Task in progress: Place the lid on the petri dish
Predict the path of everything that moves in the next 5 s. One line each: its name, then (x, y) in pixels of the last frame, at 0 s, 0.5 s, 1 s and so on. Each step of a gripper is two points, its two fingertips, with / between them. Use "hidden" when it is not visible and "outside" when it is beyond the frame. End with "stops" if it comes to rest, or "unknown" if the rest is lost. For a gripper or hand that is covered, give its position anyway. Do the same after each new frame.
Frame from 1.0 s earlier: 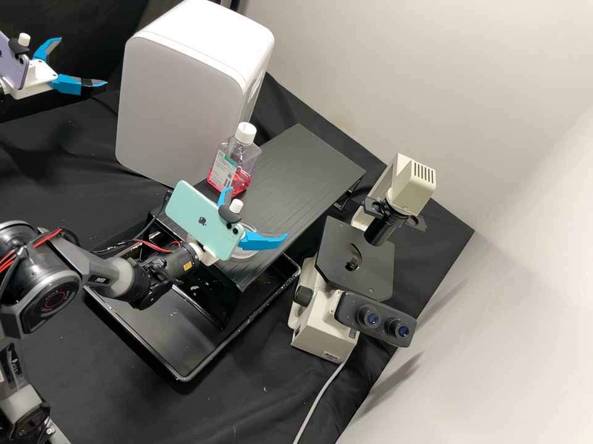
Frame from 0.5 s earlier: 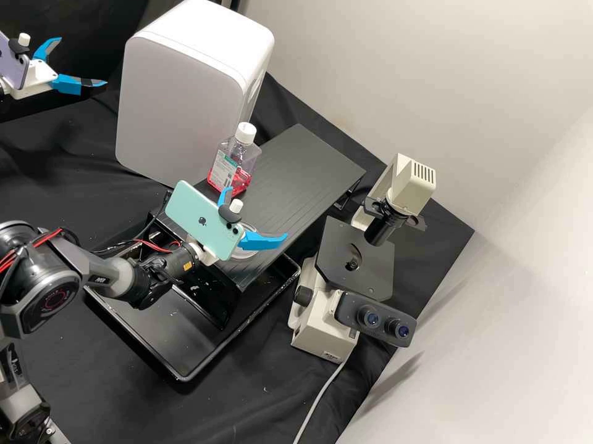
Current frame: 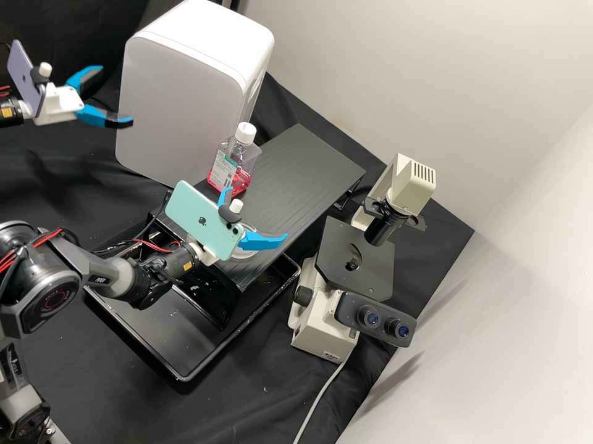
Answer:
robot's left gripper: (126, 123)/(98, 75) (126, 168)/(117, 115) (116, 200)/(121, 143) (111, 209)/(119, 151) (110, 214)/(120, 156) stops

